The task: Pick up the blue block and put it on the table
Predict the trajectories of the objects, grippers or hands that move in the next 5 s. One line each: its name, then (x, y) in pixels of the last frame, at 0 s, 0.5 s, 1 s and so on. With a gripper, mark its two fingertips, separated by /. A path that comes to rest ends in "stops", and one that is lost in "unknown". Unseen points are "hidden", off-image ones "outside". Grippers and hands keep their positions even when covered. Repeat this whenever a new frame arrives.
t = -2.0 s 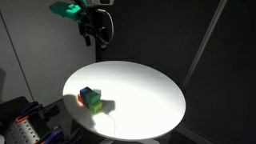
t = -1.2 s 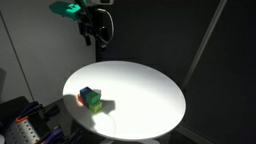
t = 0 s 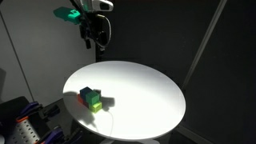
gripper: (101, 55)/(89, 49) (99, 56)/(87, 50) (98, 57)/(83, 53) (97, 60)/(81, 57) (95, 63)/(78, 62) (95, 64)/(78, 62) (95, 64)/(78, 63) (96, 65)/(79, 65) (100, 65)/(83, 67) (101, 69)/(85, 71) (99, 71)/(84, 73)

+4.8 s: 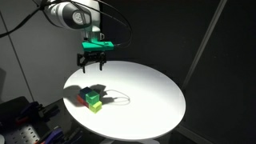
gripper: (100, 70)/(85, 73) (97, 72)/(82, 74) (95, 75)/(80, 78) (95, 76)/(80, 80) (94, 78)/(80, 82) (93, 80)/(79, 84) (93, 82)/(79, 86) (93, 84)/(79, 88) stops

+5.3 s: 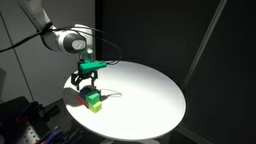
blue block: (86, 94) (86, 94) (86, 94) (85, 94) (86, 93) (85, 90) (85, 88) (86, 85) (86, 84) (86, 83) (86, 82)
gripper: (92, 86)/(79, 90) (92, 87)/(78, 91) (91, 89)/(77, 92) (89, 91)/(80, 94) (89, 90)/(81, 93) (89, 87)/(80, 90) (89, 85)/(80, 87) (90, 83)/(81, 84) (91, 81)/(82, 82) (91, 81)/(83, 80) (90, 80)/(82, 78)

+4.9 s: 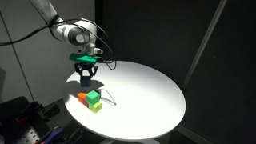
blue block: (86, 82) (86, 81) (88, 81) (90, 83) (92, 84) stops
gripper: (90, 80)/(82, 79) (90, 80)/(82, 78) (91, 80)/(84, 79) (93, 81)/(85, 79) (95, 81)/(83, 79) (95, 81)/(84, 79) (95, 80)/(83, 77) (92, 79)/(80, 76) (91, 79)/(79, 77) (92, 79)/(80, 76) (91, 76)/(79, 74)

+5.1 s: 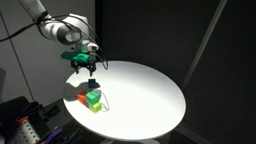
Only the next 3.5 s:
gripper: (91, 76)/(78, 74) (89, 76)/(76, 73) (87, 74)/(75, 71) (83, 72)/(70, 68) (79, 70)/(65, 65) (78, 65)/(66, 60) (80, 61)/(68, 55) (80, 61)/(68, 56)

